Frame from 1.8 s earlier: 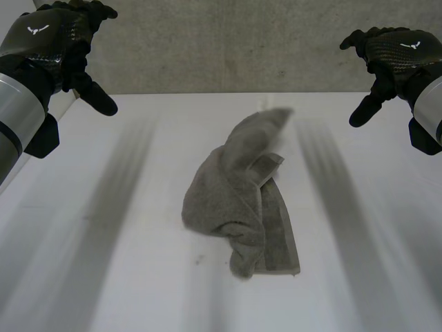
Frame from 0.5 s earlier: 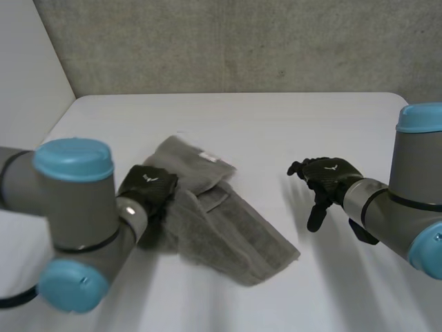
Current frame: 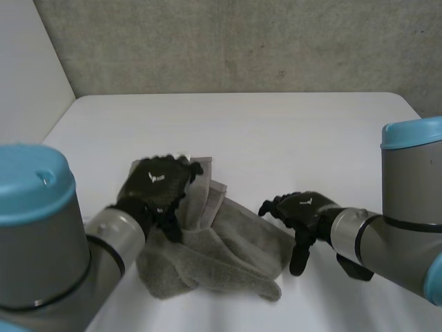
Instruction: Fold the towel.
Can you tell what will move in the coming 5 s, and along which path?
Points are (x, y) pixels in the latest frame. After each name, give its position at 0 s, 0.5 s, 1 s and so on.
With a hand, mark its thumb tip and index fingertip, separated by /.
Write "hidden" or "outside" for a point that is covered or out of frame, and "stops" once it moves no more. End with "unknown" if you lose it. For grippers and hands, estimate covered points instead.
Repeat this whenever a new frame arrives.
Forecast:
gray towel: (200, 235) (199, 235) (211, 201) (203, 211) (196, 219) (198, 218) (203, 214) (202, 210) (201, 207) (206, 204) (208, 195)
left robot hand: (178, 239)/(201, 171) (162, 249)/(202, 212) (169, 172)/(192, 147) (165, 206)/(187, 161) (164, 236)/(188, 178) (175, 233)/(205, 195) (184, 218)/(207, 192) (169, 226)/(194, 181) (155, 234)/(182, 171) (140, 230)/(165, 185) (130, 206)/(151, 177)
right robot hand: (296, 273)/(260, 214) (262, 303)/(234, 237) (253, 192)/(238, 171) (279, 213)/(262, 194) (302, 232)/(283, 214) (303, 223)/(285, 205) (298, 201)/(283, 184) (299, 214)/(282, 195) (299, 226)/(281, 206) (306, 226)/(288, 205) (308, 210)/(291, 190)

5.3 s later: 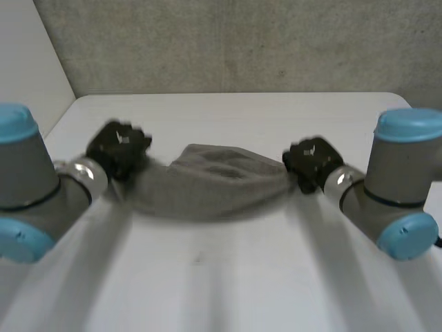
gray towel: (205, 183) (206, 186) (206, 188) (206, 188) (205, 185) (204, 183) (201, 157) (197, 162) (178, 177) (162, 179) (162, 182)
left robot hand: (128, 176)/(146, 149) (130, 195)/(147, 167) (132, 213)/(148, 185) (132, 219)/(148, 190) (127, 204)/(145, 173) (123, 190)/(143, 156) (118, 170)/(131, 145) (112, 187)/(127, 159) (92, 186)/(111, 153) (64, 175)/(84, 141) (58, 176)/(76, 143)
right robot hand: (305, 190)/(288, 171) (307, 202)/(290, 183) (310, 213)/(293, 194) (310, 215)/(293, 197) (307, 204)/(291, 185) (304, 192)/(288, 174) (302, 167)/(287, 151) (281, 165)/(251, 120) (241, 184)/(222, 149) (266, 179)/(255, 155) (311, 159)/(299, 145)

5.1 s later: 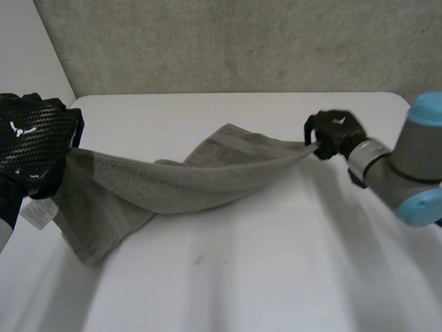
gray towel: (162, 183) (210, 153) (235, 176) (223, 91) (227, 159) (227, 161) (231, 163) (236, 168) (242, 172) (243, 178) (243, 181)
left robot hand: (58, 176)/(76, 144) (48, 137)/(63, 106) (100, 134)/(112, 116) (89, 93)/(101, 71) (103, 194)/(117, 172) (98, 203)/(112, 180) (106, 197)/(119, 173) (116, 181)/(128, 158) (126, 165)/(137, 143) (131, 156)/(145, 118) (122, 177)/(139, 119)
right robot hand: (320, 155)/(307, 142) (385, 96)/(369, 78) (362, 128)/(346, 111) (360, 103)/(345, 86) (348, 201)/(334, 186) (356, 198)/(344, 182) (360, 182)/(348, 167) (359, 168)/(349, 151) (359, 154)/(350, 136) (362, 139)/(353, 100) (366, 166)/(352, 120)

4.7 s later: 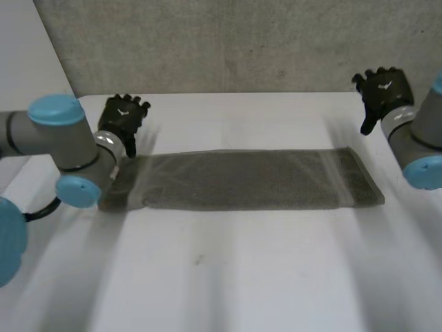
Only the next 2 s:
gray towel: (243, 181) (243, 181) (243, 181) (271, 186) (287, 190)
left robot hand: (132, 155)/(148, 105) (115, 192)/(133, 128) (114, 200)/(128, 134) (115, 203)/(128, 137) (115, 204)/(128, 139)
right robot hand: (364, 133)/(354, 80) (367, 187)/(351, 146) (375, 204)/(361, 178) (424, 193)/(413, 175) (371, 140)/(359, 123)

